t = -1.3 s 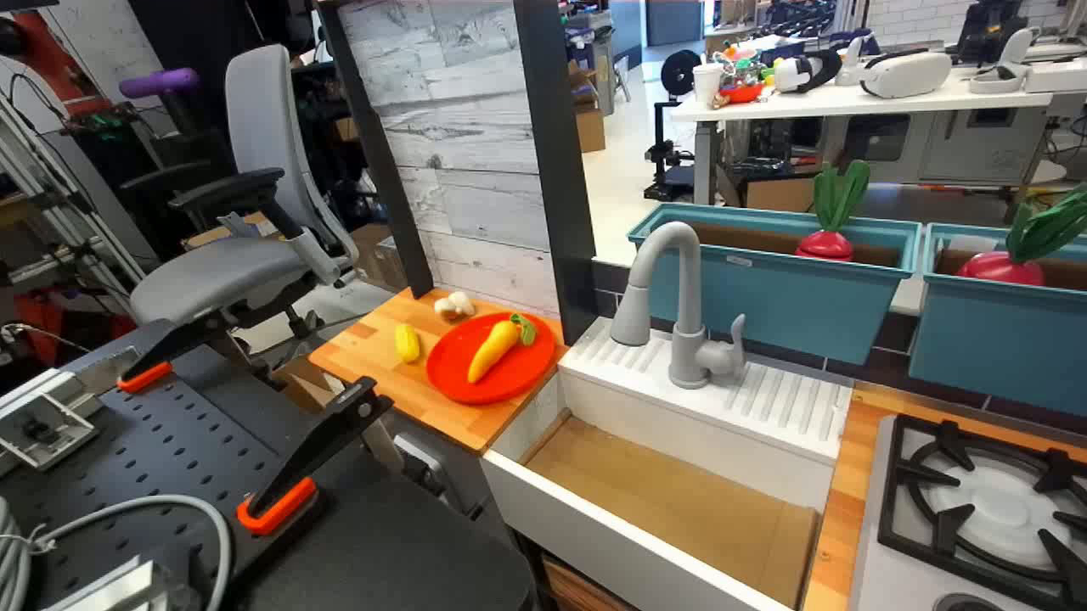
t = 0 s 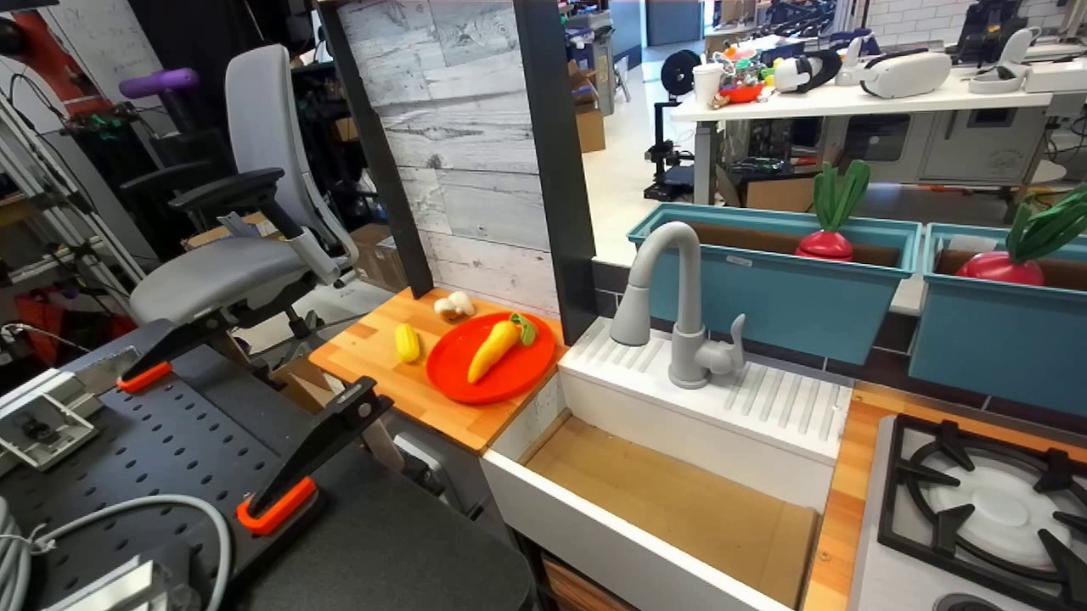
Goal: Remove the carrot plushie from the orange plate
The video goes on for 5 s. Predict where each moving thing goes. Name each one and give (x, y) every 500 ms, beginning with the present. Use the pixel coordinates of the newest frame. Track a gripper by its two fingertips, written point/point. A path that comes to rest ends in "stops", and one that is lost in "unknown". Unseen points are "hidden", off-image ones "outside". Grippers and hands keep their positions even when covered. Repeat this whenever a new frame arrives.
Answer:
carrot plushie: (499, 345) (499, 345) (499, 345) (499, 345) (499, 345) (499, 345) (500, 345) (503, 347) (509, 348) (521, 347) (511, 323)
gripper: outside outside outside (361, 119)/(326, 112) (428, 222)/(393, 197) (480, 302)/(446, 272) (499, 361)/(469, 328) (508, 377)/(477, 348) (511, 381)/(488, 362) (507, 371)/(502, 367) (504, 351)/(501, 348)

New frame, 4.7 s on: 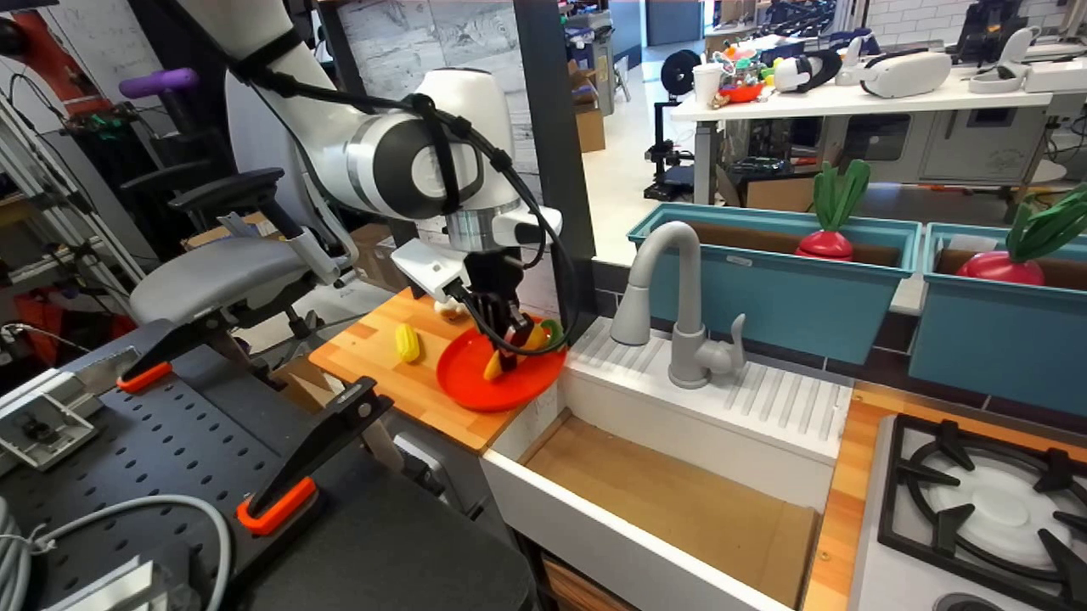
carrot plushie: (521, 346) (503, 310) (450, 256) (410, 256) (396, 275) (414, 282) (431, 295) (446, 310) (454, 321) (457, 326) (459, 329)
gripper: (508, 369)/(504, 366) (495, 334)/(492, 331) (441, 276)/(437, 274) (399, 274)/(395, 273) (388, 293)/(383, 292) (404, 298)/(400, 297) (423, 310)/(419, 309) (434, 328)/(430, 327) (443, 341)/(439, 340) (449, 343)/(432, 336) (452, 321)/(420, 308)

